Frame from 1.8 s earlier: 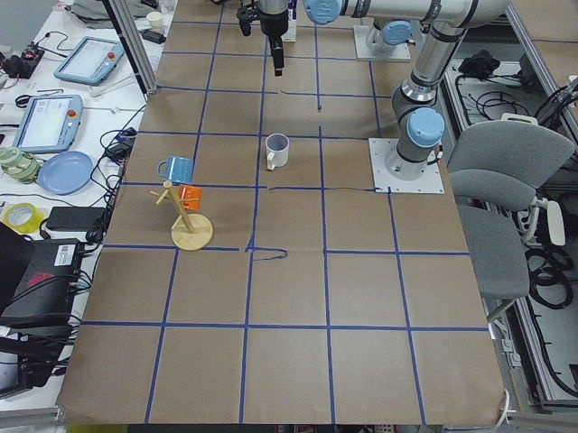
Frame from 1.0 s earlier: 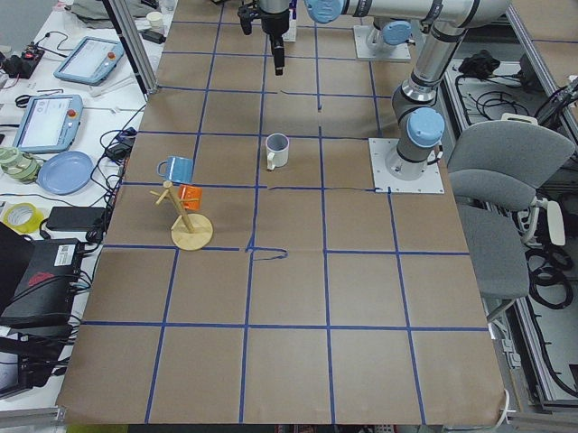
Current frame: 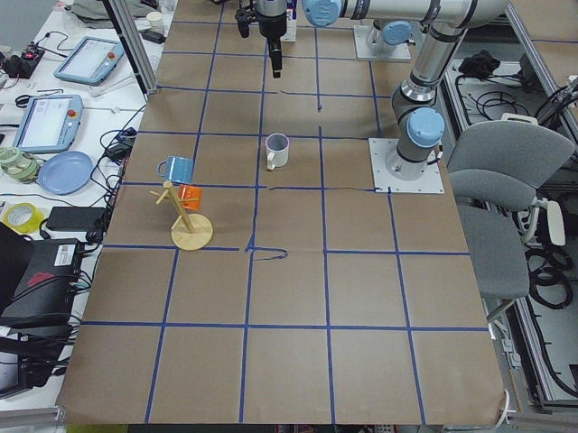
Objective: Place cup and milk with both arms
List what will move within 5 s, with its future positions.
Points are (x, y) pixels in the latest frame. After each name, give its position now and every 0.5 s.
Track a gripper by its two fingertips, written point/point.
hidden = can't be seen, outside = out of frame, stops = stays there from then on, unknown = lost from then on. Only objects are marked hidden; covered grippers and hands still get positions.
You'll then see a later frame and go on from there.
white mug: (277, 151) (277, 151) (277, 151) (277, 151) (277, 151) (277, 151) (277, 151) (272, 147) (265, 144) (259, 139) (250, 112)
right gripper: (276, 78)/(277, 73) (276, 78)/(277, 74) (276, 79)/(277, 75) (277, 85)/(278, 80) (278, 114)/(278, 108) (278, 148)/(278, 141) (280, 156)/(280, 149) (275, 153)/(275, 146) (270, 148)/(270, 142) (264, 143)/(264, 137) (257, 114)/(256, 110)

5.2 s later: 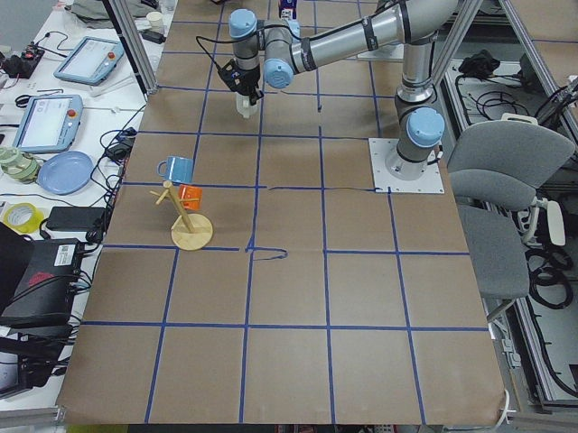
white mug: (247, 102) (242, 94) (238, 85) stops
right gripper: (254, 104)/(253, 99) (249, 96)/(248, 91) (244, 87)/(244, 83) (243, 84)/(242, 79) (244, 84)/(243, 80) (247, 78)/(245, 73) (240, 71)/(240, 67) (244, 72)/(244, 67) (260, 77)/(260, 72) (267, 80)/(267, 75) (274, 83)/(274, 77)

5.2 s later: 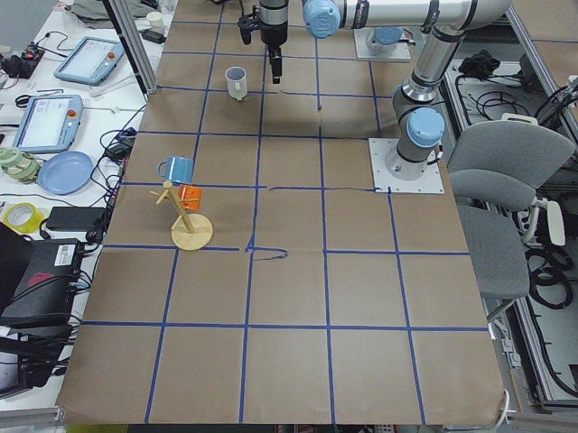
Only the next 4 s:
blue and white milk carton: hidden (267, 42) (251, 50) (241, 55) (240, 56) stops
left gripper: outside (266, 27)/(266, 23) (250, 35)/(250, 30) (240, 39)/(240, 35) (239, 40)/(239, 35) (237, 41)/(237, 36) outside outside outside

